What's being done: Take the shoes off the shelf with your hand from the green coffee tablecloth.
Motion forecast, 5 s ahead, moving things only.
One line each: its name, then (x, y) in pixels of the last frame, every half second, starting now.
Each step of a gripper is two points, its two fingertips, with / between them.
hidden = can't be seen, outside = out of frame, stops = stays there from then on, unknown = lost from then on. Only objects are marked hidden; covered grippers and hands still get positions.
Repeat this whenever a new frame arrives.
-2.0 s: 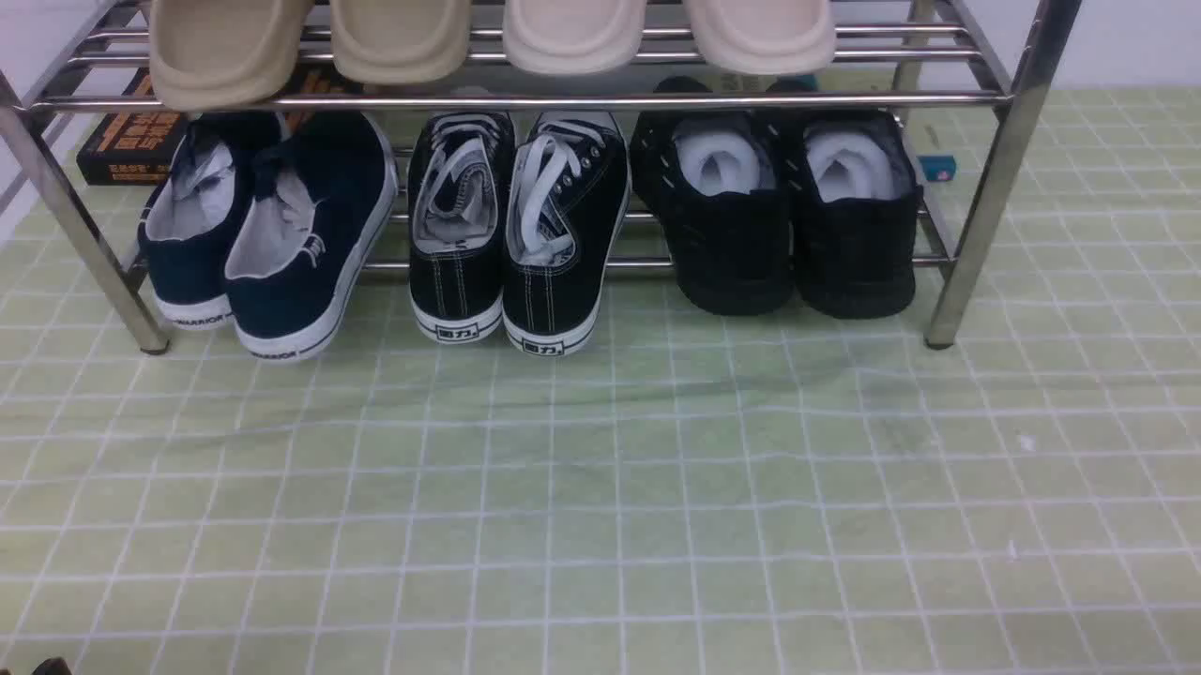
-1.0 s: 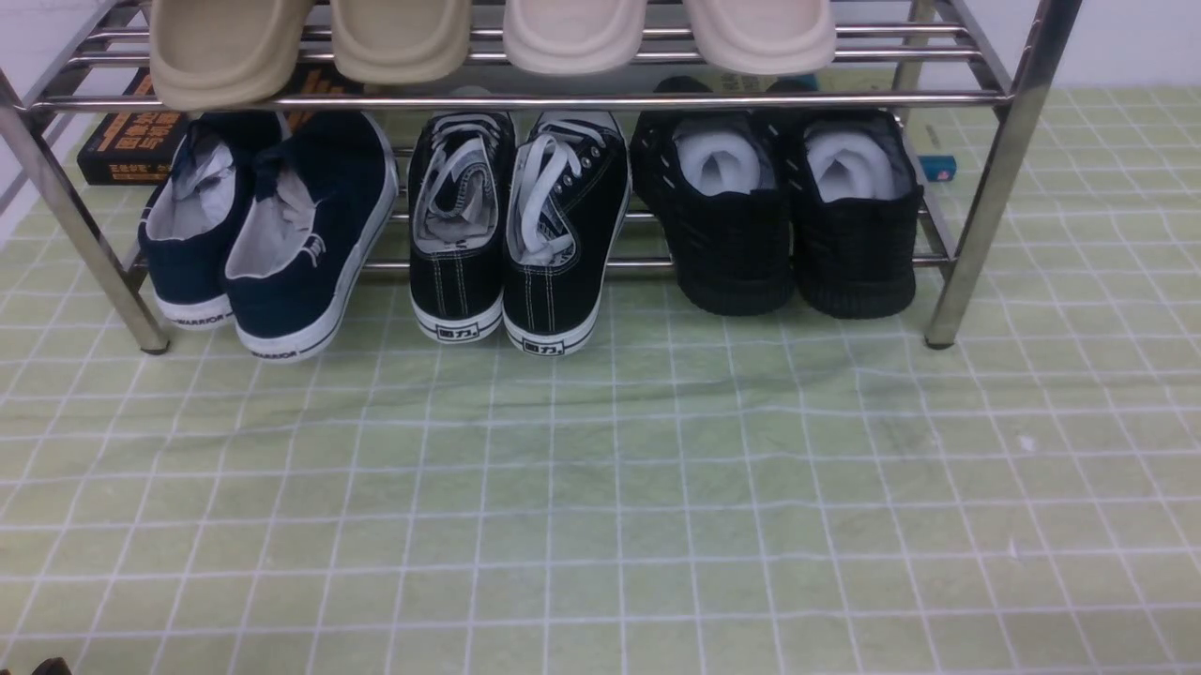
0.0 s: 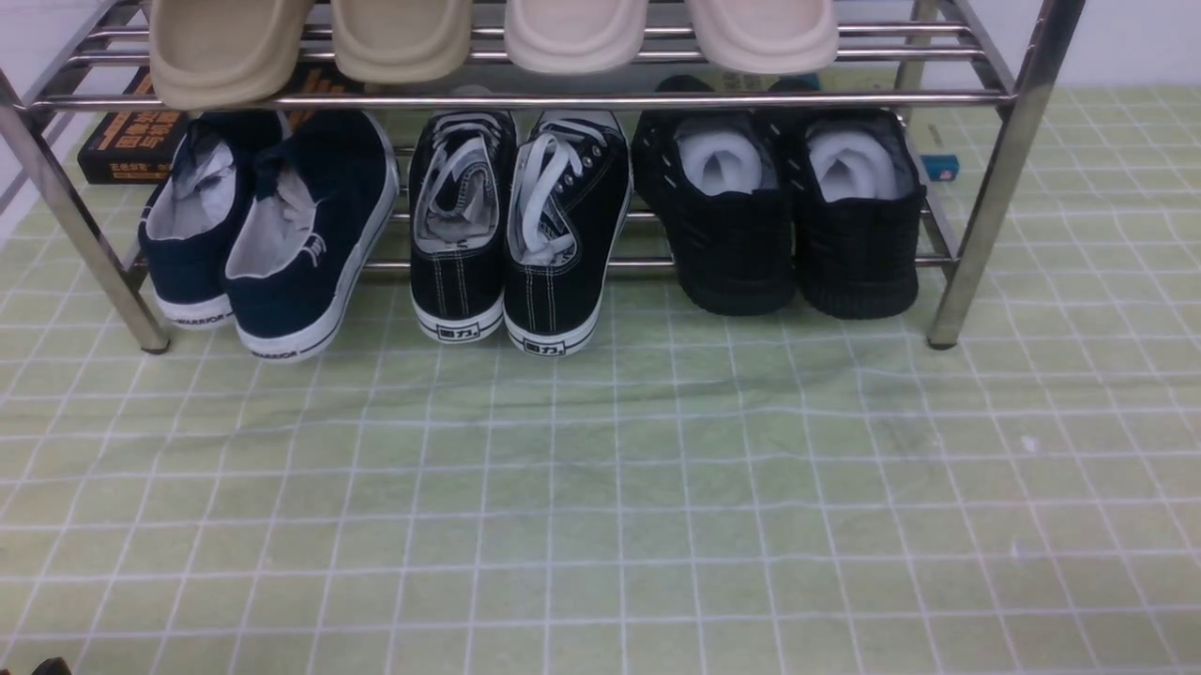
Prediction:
black knit sneaker: (715, 199) (715, 199) (715, 199) (715, 199) (715, 199) (726, 206) (736, 214) (747, 221) (613, 406) (520, 547) (571, 525)
robot's right gripper: outside outside (910, 345)/(920, 342) (685, 214)/(739, 183) (645, 211)/(700, 182) (678, 211)/(696, 203) (693, 211)/(698, 209) (714, 135)/(721, 133) (439, 326)/(449, 319) (482, 469)/(490, 463) (524, 488)/(532, 484)

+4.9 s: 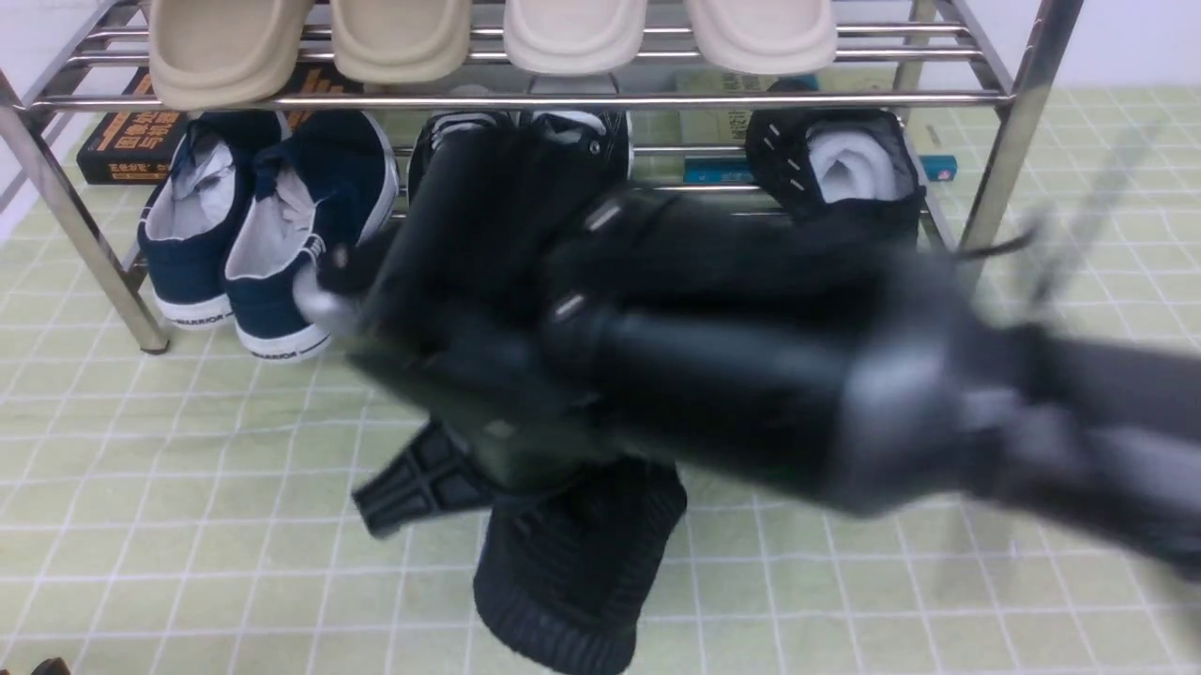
black knit sneaker: (572, 521) (565, 540) (557, 559) stops
black knit sneaker: (841, 199) (841, 199) (841, 199) (841, 199) (841, 199) (841, 199) (846, 197) (858, 193) (870, 188) (867, 198) (879, 238)
metal shoe rack: (535, 131) (535, 131) (535, 131) (535, 131) (535, 131) (535, 131) (535, 131) (535, 131) (535, 131) (530, 143) (540, 158)
navy canvas shoe: (208, 214) (208, 214) (208, 214) (208, 214) (208, 214) (208, 214) (208, 214) (208, 214) (208, 214) (184, 217) (189, 223)
navy canvas shoe: (310, 232) (310, 232) (310, 232) (310, 232) (310, 232) (310, 232) (310, 232) (310, 232) (310, 232) (278, 239) (285, 249)
black canvas sneaker with white laces: (460, 217) (460, 217) (460, 217) (460, 217) (460, 217) (460, 217) (460, 217) (460, 217) (460, 217) (431, 227) (441, 241)
black canvas sneaker with white laces: (565, 221) (565, 221) (565, 221) (565, 221) (565, 221) (565, 221) (565, 221) (565, 221) (565, 221) (542, 235) (550, 255)
tan slipper: (229, 30) (229, 30) (229, 30) (229, 30) (229, 30) (229, 30) (229, 30) (229, 30) (229, 30) (196, 31) (210, 41)
tan slipper: (400, 21) (400, 21) (400, 21) (400, 21) (400, 21) (400, 21) (400, 21) (400, 21) (400, 21) (370, 22) (386, 33)
cream slipper: (758, 17) (758, 17) (758, 17) hidden hidden (758, 17) (757, 21) (754, 32) (751, 43) hidden hidden
robot's right gripper: (523, 464)/(531, 460) (519, 513)/(528, 508) (480, 605)/(502, 595) (390, 502)/(463, 463) (761, 174)/(761, 174) (832, 234)/(846, 231) (759, 197)/(832, 167) (785, 208)/(840, 191) (831, 180)/(833, 179) (837, 165)/(840, 164) (853, 142)/(856, 141)

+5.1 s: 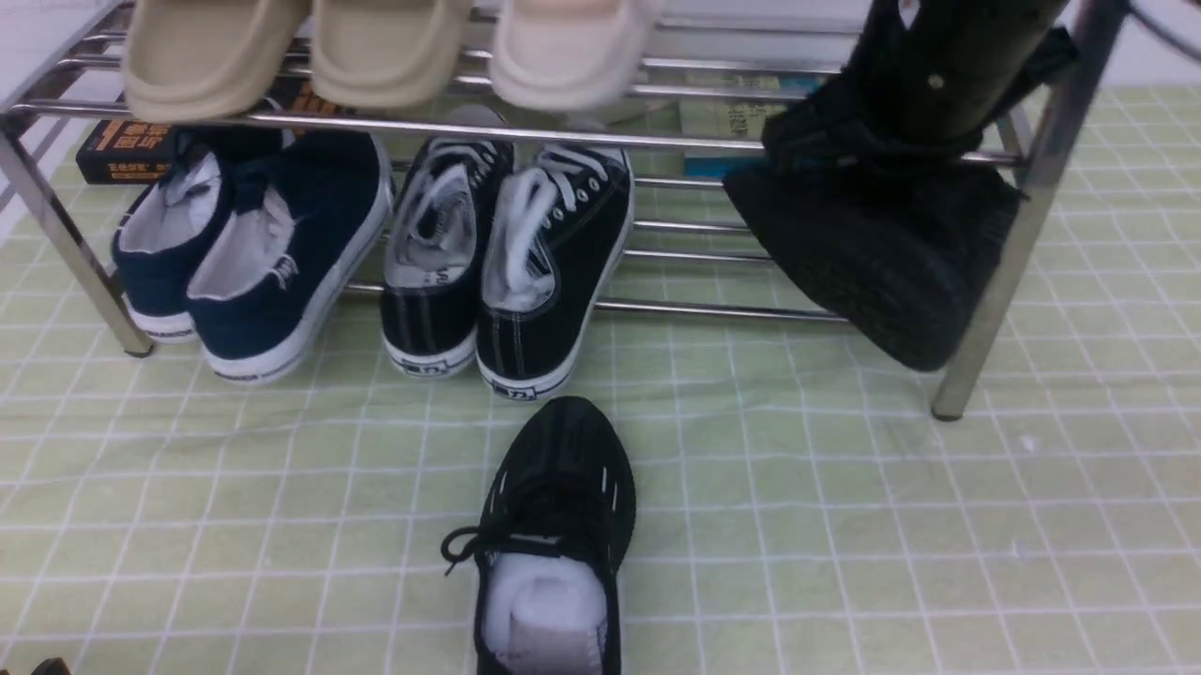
black knit sneaker: (882, 248) (882, 232) (882, 224) (859, 290) (835, 426) (807, 531) (761, 536) (715, 540) stops
metal shoe rack: (542, 161) (555, 154) (558, 144) stops
navy canvas shoe: (191, 225) (203, 223) (213, 222) stops
navy canvas shoe: (289, 251) (304, 248) (316, 243) stops
black canvas sneaker with white laces: (445, 244) (456, 238) (468, 231) stops
black canvas sneaker with white laces: (554, 259) (567, 251) (577, 239) stops
tan slipper: (216, 43) (238, 41) (246, 39) stops
tan slipper: (392, 36) (417, 32) (425, 28) stops
cream slipper: (574, 39) (600, 36) (605, 28) stops
robot's right gripper: (865, 175)/(868, 174) (840, 197)/(842, 196) (856, 168)/(859, 168) (773, 200)/(778, 199) (773, 300)/(779, 297) (757, 479)/(764, 476) (675, 536)/(687, 533) (592, 522)/(672, 487) (770, 213)/(770, 213) outside (976, 509)/(977, 507)

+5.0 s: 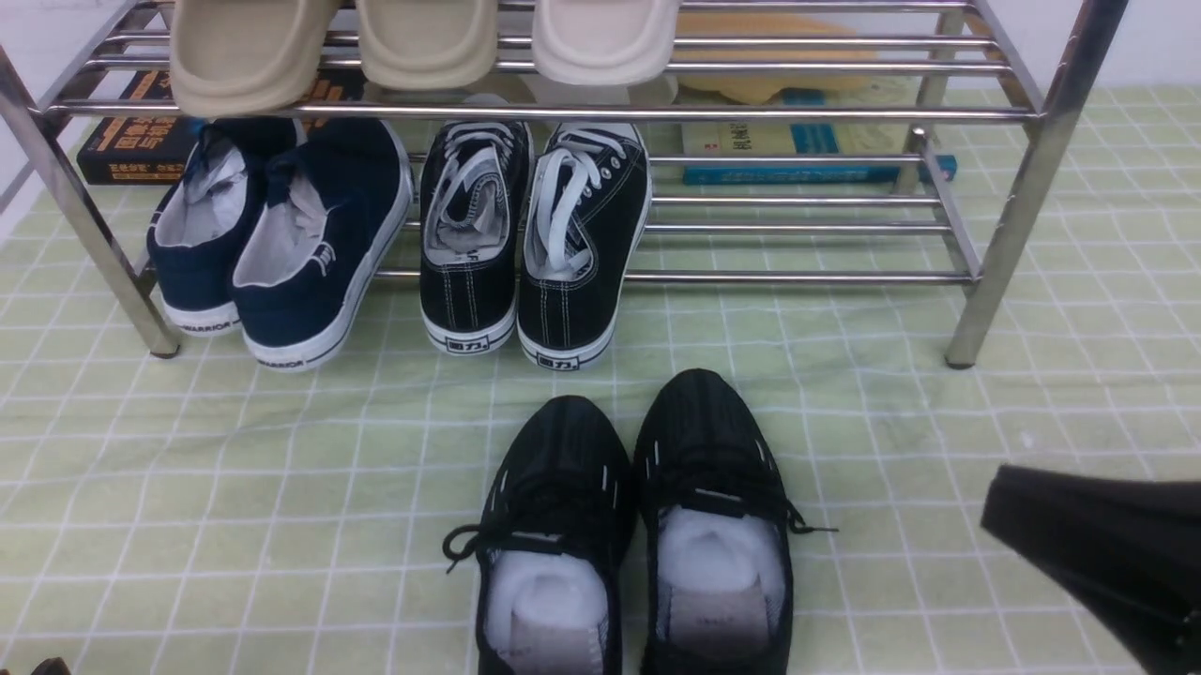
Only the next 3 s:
robot's right gripper: (976, 509)/(977, 507) (965, 548)/(967, 546) (1041, 543)/(1043, 541) outside outside stops

